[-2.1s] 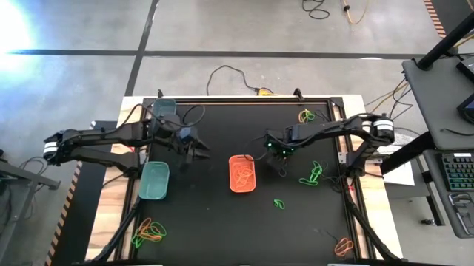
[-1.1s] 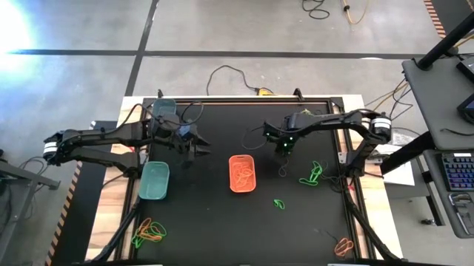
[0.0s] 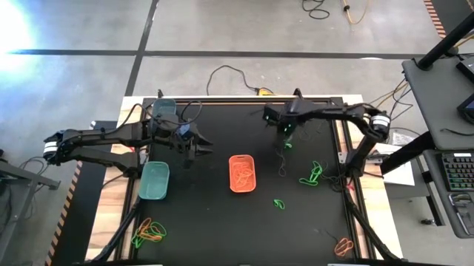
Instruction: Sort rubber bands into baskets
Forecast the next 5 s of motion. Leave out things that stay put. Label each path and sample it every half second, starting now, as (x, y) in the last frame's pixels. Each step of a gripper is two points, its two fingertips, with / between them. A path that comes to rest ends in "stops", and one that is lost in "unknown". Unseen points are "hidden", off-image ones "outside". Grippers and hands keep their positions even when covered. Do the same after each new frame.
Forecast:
orange rubber band: hidden (302, 118) (302, 122) hidden (292, 138) hidden hidden (239, 142) (239, 142) (238, 143) hidden
left gripper: (213, 143)/(213, 151) (213, 143)/(213, 151) (213, 141)/(213, 149) (213, 141)/(213, 149) (216, 138)/(215, 147) (223, 136)/(224, 145) (228, 133)/(229, 143) (229, 134)/(230, 143) (230, 134)/(231, 143) (233, 136)/(234, 144) (238, 138)/(239, 145)
right gripper: (286, 135)/(284, 144) (297, 120)/(294, 128) (303, 122)/(301, 125) (299, 128)/(298, 131) (292, 135)/(291, 138) (269, 137)/(269, 140) (244, 138)/(245, 141) stops

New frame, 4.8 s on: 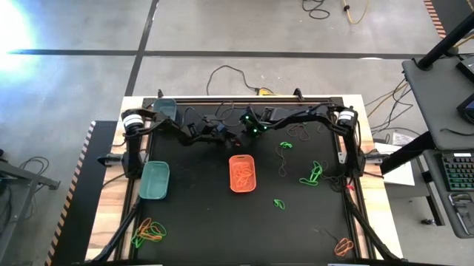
green rubber band: hidden hidden hidden (241, 137) (239, 147) (228, 162) (216, 179) (224, 209) (231, 223) (235, 227) (237, 228)
left gripper: (238, 137)/(238, 145) (239, 140)/(239, 144) (240, 142)/(239, 144) (237, 139)/(236, 142) (228, 135)/(228, 143) (215, 154)/(214, 163) (202, 177)/(200, 186) (202, 193)/(199, 201) (211, 201)/(208, 209) (221, 211)/(217, 220) (232, 220)/(226, 229)
right gripper: (241, 138)/(243, 140) (241, 137)/(243, 140) (242, 136)/(243, 139) (242, 135)/(244, 138) (239, 144)/(241, 147) (228, 160)/(229, 163) (216, 177)/(216, 180) (223, 206)/(225, 209) (231, 220)/(233, 223) (237, 219)/(241, 224) (249, 213)/(253, 221)

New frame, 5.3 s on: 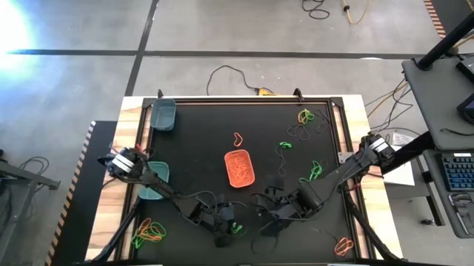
green rubber band: (237, 228) (233, 225) (212, 216) (174, 185) hidden hidden hidden (154, 182) hidden hidden hidden
left gripper: (238, 223)/(233, 232) (233, 224)/(232, 227) (211, 214)/(210, 216) (173, 183)/(171, 186) (162, 181)/(160, 184) (161, 180)/(159, 185) (164, 177)/(161, 186) (169, 175)/(166, 184) (170, 174)/(167, 183) (172, 174)/(168, 182) (170, 188)/(165, 195)
right gripper: (259, 210)/(264, 218) (271, 199)/(276, 207) (273, 199)/(278, 207) (273, 199)/(278, 207) (275, 200)/(280, 208) (277, 201)/(281, 207) (275, 204)/(277, 207) (264, 206)/(265, 209) (256, 206)/(257, 209) (248, 205)/(250, 208) (232, 208)/(234, 212)

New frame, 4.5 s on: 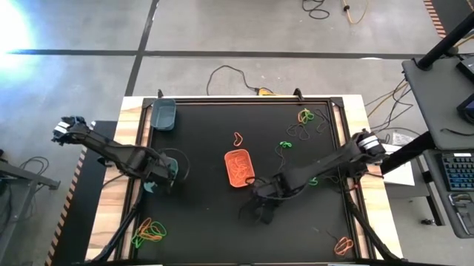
small green rubber band: hidden hidden (221, 212) (220, 212) (219, 213) hidden hidden hidden hidden hidden (166, 170)
left gripper: (172, 174)/(168, 182) (170, 188)/(165, 195) (172, 200)/(166, 207) (193, 204)/(187, 212) (214, 208)/(208, 216) (217, 210)/(213, 215) (214, 207)/(212, 210) (192, 186)/(190, 189) (170, 166)/(169, 168) (169, 166)/(167, 171) (170, 166)/(168, 173)
right gripper: (248, 205)/(250, 208) (232, 208)/(234, 212) (222, 210)/(224, 214) (229, 207)/(232, 214) (237, 205)/(241, 214) (244, 205)/(248, 214) (251, 206)/(255, 215) (256, 207)/(260, 216) (261, 208)/(266, 217) stops

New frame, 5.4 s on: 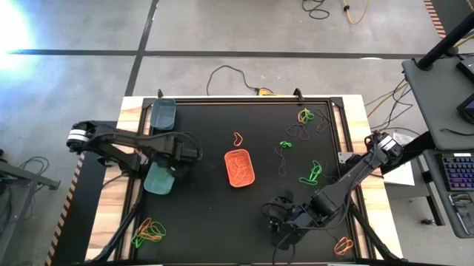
orange rubber band: (151, 235) (151, 235) (151, 235) (151, 235) (151, 233) hidden hidden (196, 199) stops
green rubber band: (153, 236) (153, 236) hidden hidden hidden hidden hidden hidden hidden (201, 199) (201, 199)
green rubber band: (157, 230) (157, 230) hidden hidden hidden hidden hidden hidden hidden (195, 192) (195, 192)
left gripper: (174, 166)/(171, 174) (166, 197)/(160, 203) (162, 216)/(155, 222) (159, 231)/(152, 238) (156, 232)/(153, 235) (163, 225)/(161, 227) (177, 212)/(174, 215) (190, 200)/(188, 202) (196, 194)/(194, 196) (196, 191)/(194, 195) (197, 189)/(194, 194)
right gripper: (264, 211)/(268, 219) (262, 211)/(266, 220) (254, 207)/(255, 218) (245, 202)/(243, 214) (245, 205)/(242, 216) (246, 206)/(243, 217) (246, 210)/(242, 221) (245, 213)/(241, 224) (246, 214)/(243, 225) (247, 214)/(246, 225) (244, 208)/(244, 219)

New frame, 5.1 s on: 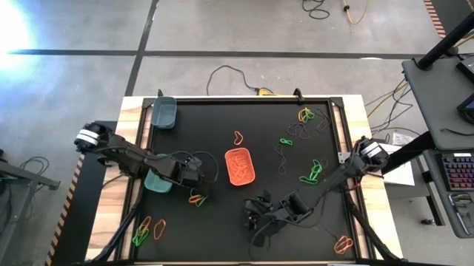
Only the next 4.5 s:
green rubber band: (195, 192) hidden hidden hidden hidden hidden (164, 167) stops
left gripper: (197, 188)/(194, 194) (198, 190)/(195, 194) (195, 189)/(193, 192) (177, 177)/(176, 180) (168, 176)/(165, 180) (169, 189)/(164, 193) (171, 201)/(164, 206) (192, 203)/(185, 210) (201, 196)/(195, 204) (201, 195)/(196, 201)
right gripper: (244, 207)/(244, 218) (241, 202)/(241, 214) (242, 201)/(242, 213) (243, 199)/(243, 211) (244, 201)/(244, 213) (245, 207)/(245, 219) (247, 212)/(246, 225) (252, 222)/(250, 235) (254, 226)/(252, 238) (249, 219)/(247, 231)

